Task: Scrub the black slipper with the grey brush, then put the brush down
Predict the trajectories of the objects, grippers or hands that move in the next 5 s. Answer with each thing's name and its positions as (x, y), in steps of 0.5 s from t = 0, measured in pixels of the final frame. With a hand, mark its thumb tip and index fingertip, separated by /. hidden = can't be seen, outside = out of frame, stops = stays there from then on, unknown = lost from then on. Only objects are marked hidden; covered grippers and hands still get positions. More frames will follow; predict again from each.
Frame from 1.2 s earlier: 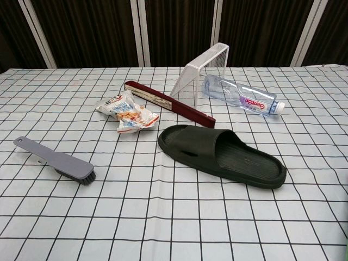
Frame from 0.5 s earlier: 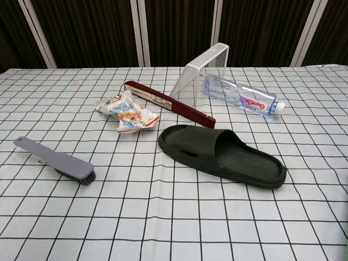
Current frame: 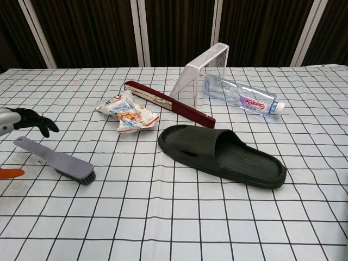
grey brush: (60, 162) (60, 162) (60, 162) (60, 164) (58, 163) (64, 143) (92, 120) (119, 109) (139, 110) (148, 111) (160, 116)
left robot hand: (24, 172)/(58, 131) (55, 171)/(82, 141) (63, 175)/(88, 151) (69, 173)/(86, 156) (67, 173)/(82, 157) (74, 150)/(88, 135) (102, 125)/(114, 111) (128, 111)/(139, 100) (148, 111)/(159, 100) (159, 113)/(168, 102) (172, 116)/(181, 105)
right robot hand: outside outside outside outside outside outside (339, 176)/(297, 125) (316, 188)/(275, 141) (289, 207)/(248, 163) (278, 215)/(237, 174) (271, 223)/(231, 182)

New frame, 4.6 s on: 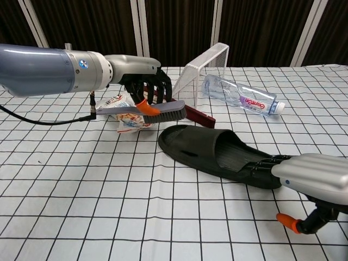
grey brush: (149, 111) (163, 117) (182, 122) (183, 127) (168, 131) (173, 129) (188, 126) (175, 136) (161, 132) (126, 139) (84, 157)
black slipper: (220, 156) (217, 157) (213, 160) (211, 161) (211, 162) (218, 163) (222, 164) stops
left robot hand: (160, 113)/(169, 102) (175, 116)/(183, 106) (196, 122)/(203, 112) (198, 128)/(206, 119) (179, 133)/(189, 119) (186, 129)/(193, 112) (203, 126)/(208, 109) (192, 134)/(198, 115) (179, 130)/(186, 110) (142, 138)/(154, 117) (98, 159)/(115, 136)
right robot hand: (277, 216)/(237, 176) (270, 224)/(230, 184) (263, 229)/(223, 188) (262, 230)/(222, 189) (261, 231)/(221, 190) (261, 234)/(220, 192) (262, 234)/(221, 193) (262, 234)/(220, 193) (262, 233)/(221, 191) (305, 184)/(266, 138) (347, 135)/(318, 86)

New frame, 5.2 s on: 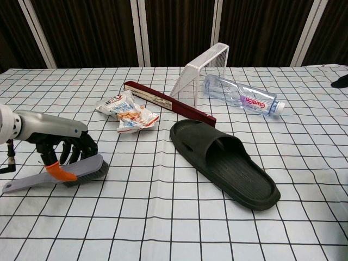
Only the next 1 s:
left robot hand: (76, 178)/(95, 157) (78, 189)/(117, 152) (70, 151)/(104, 89)

